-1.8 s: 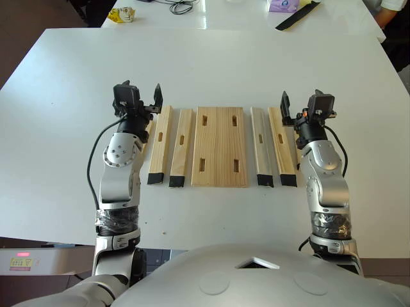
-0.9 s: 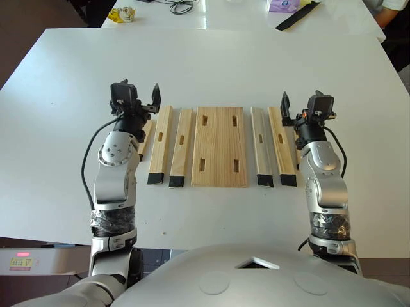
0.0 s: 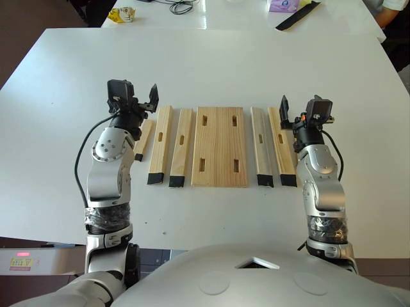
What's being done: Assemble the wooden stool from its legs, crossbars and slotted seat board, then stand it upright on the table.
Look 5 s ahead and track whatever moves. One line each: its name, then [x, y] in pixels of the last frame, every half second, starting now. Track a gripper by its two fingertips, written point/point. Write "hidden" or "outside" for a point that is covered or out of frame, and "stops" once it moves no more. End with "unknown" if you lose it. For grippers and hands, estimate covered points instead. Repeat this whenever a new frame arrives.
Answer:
short wooden crossbar with one taped end: [143, 140] [143, 140] [143, 140] [143, 140] [143, 140] [143, 140] [143, 140] [140, 126] [133, 90] [126, 55] [188, 39]
left gripper: [125, 80]/[155, 83] [125, 83]/[155, 86] [118, 93]/[148, 100] [110, 109]/[139, 121] [118, 129]/[145, 140] [121, 140]/[146, 149] [125, 141]/[150, 149] [126, 128]/[149, 134] [120, 97]/[141, 102] [115, 66]/[133, 70] [175, 58]/[188, 66]
right gripper: [284, 95]/[315, 95] [284, 95]/[315, 95] [286, 100]/[317, 102] [290, 108]/[321, 110] [292, 108]/[323, 111] [291, 108]/[322, 110] [288, 107]/[320, 109] [289, 103]/[320, 105] [296, 93]/[327, 94] [303, 82]/[334, 83] [295, 81]/[306, 68]

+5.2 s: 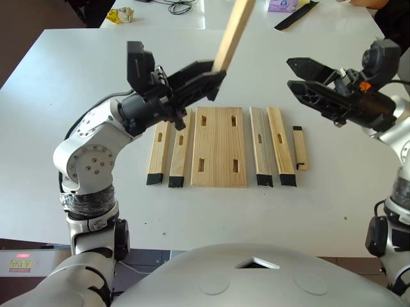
short wooden crossbar with one taped end: [231, 38] [259, 88] [263, 96] [265, 96] [266, 95] [266, 90] [288, 106] [295, 124] [296, 130] [296, 134] [297, 138]
slotted wooden leg with taped end: [282, 146] [282, 146] [282, 146] [282, 146] [282, 146] [282, 146] [282, 146] [282, 146] [282, 149] [283, 152] [284, 155]
left gripper: [216, 61]/[226, 72] [236, 102]/[243, 118] [242, 108]/[248, 123] [243, 108]/[249, 124] [240, 111]/[247, 129] [232, 118]/[240, 140] [222, 119]/[232, 140] [216, 114]/[228, 133] stops
right gripper: [288, 83]/[286, 61] [263, 106]/[255, 74] [252, 112]/[243, 81] [244, 110]/[240, 89] [243, 103]/[241, 90] [244, 97]/[244, 84] [270, 114]/[272, 100] [281, 131]/[281, 119] [283, 138]/[283, 126] [283, 142]/[283, 130] [283, 146]/[283, 134]

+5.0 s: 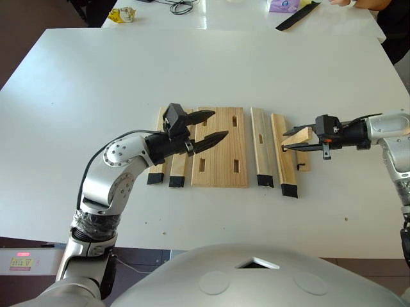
short wooden crossbar with one taped end: [297, 138] [292, 134] [286, 131] [283, 133] [285, 129] stops
left gripper: [216, 112]/[229, 132] [218, 114]/[231, 133] [221, 114]/[233, 134] [220, 111]/[233, 131] [218, 108]/[230, 128] [216, 107]/[229, 126] [215, 106]/[228, 124] [215, 105]/[228, 123] [214, 105]/[227, 122] [210, 106]/[224, 123] [205, 107]/[220, 123]
right gripper: [283, 146]/[283, 134] [278, 141]/[278, 130] [272, 139]/[272, 128] [263, 150]/[265, 133] [266, 139]/[270, 120] [259, 121]/[265, 99] [252, 102]/[259, 78] [253, 90]/[262, 67] [261, 84]/[268, 64] [269, 104]/[273, 84] [262, 185]/[268, 165]

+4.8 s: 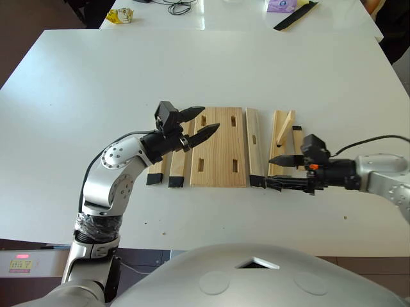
short wooden crossbar with one taped end: [286, 128] [286, 128] [286, 121] [286, 121] [286, 121] [286, 121] [285, 120] [285, 119] [285, 116] [325, 21] [301, 23]
slotted wooden leg with taped end: [279, 151] [279, 151] [281, 141] [281, 141] [281, 141] [281, 141] [280, 141] [278, 140] [277, 138] [281, 46] [243, 53]
left gripper: [205, 107]/[220, 123] [206, 106]/[221, 122] [205, 108]/[220, 124] [198, 109]/[215, 124] [195, 107]/[212, 120] [193, 105]/[210, 118] [192, 101]/[209, 114] [190, 97]/[208, 110] [181, 87]/[200, 99] [176, 68]/[192, 77] [208, 65]/[222, 80]
right gripper: [263, 182]/[268, 161] [261, 189]/[266, 171] [281, 181]/[287, 163] [274, 158]/[290, 145] [272, 157]/[290, 146] [276, 153]/[293, 143] [277, 153]/[294, 145] [279, 154]/[294, 146] [278, 152]/[293, 145] [285, 84]/[302, 75] [271, 102]/[282, 83]

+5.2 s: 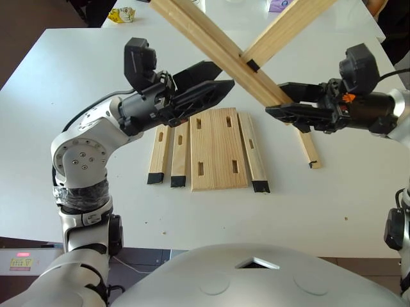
short wooden crossbar with one taped end: [291, 24] [288, 36] [299, 40] [304, 47] [298, 55] [262, 77] [224, 107] [210, 125] [210, 134] [209, 144] [211, 152]
slotted wooden leg with taped end: [227, 56] [218, 74] [225, 81] [227, 87] [225, 94] [198, 97] [168, 119] [158, 133] [160, 140] [161, 147] [163, 153]
left gripper: [220, 63]/[234, 81] [239, 64]/[247, 86] [241, 65]/[247, 86] [241, 71]/[246, 88] [239, 77]/[243, 93] [214, 86]/[219, 105] [185, 107]/[190, 129] [175, 121]/[178, 144] [176, 129]/[179, 151] [177, 136]/[179, 158] [179, 143]/[179, 165]
right gripper: [265, 109]/[274, 86] [261, 123]/[268, 97] [270, 129]/[274, 102] [268, 134]/[272, 108] [268, 153]/[273, 120] [279, 170]/[282, 139] [282, 175]/[290, 145] stops

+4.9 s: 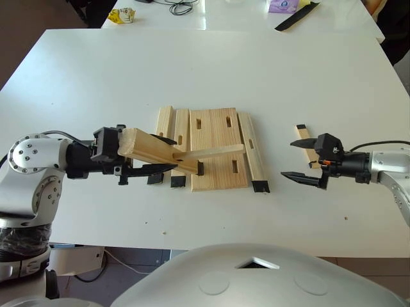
short wooden crossbar with one taped end: [209, 152] [215, 152] [216, 146] [219, 143] [218, 147] [213, 156] [208, 166] [213, 148] [218, 152] stops
slotted wooden leg with taped end: [161, 153] [168, 154] [170, 150] [173, 149] [172, 152] [167, 159] [161, 165] [170, 150] [175, 154] stops
slotted wooden seat board: [217, 150] [220, 148] [220, 148] [220, 148] [219, 149] [213, 153] [208, 157] [211, 146] stops
left gripper: [177, 143]/[178, 165] [183, 143]/[184, 166] [184, 140]/[187, 162] [187, 139]/[190, 160] [186, 141]/[189, 163] [182, 148]/[184, 170] [178, 155]/[179, 177] [184, 141]/[186, 162] [190, 145]/[192, 166] [190, 146]/[192, 166] [188, 152]/[192, 171]
right gripper: [281, 173]/[290, 144] [280, 173]/[289, 144] [279, 172]/[288, 143] [277, 171]/[287, 142] [277, 170]/[287, 141] [277, 170]/[287, 141] [277, 171]/[287, 142] [275, 170]/[283, 141] [272, 172]/[281, 143] [270, 172]/[278, 144] [268, 173]/[276, 145]

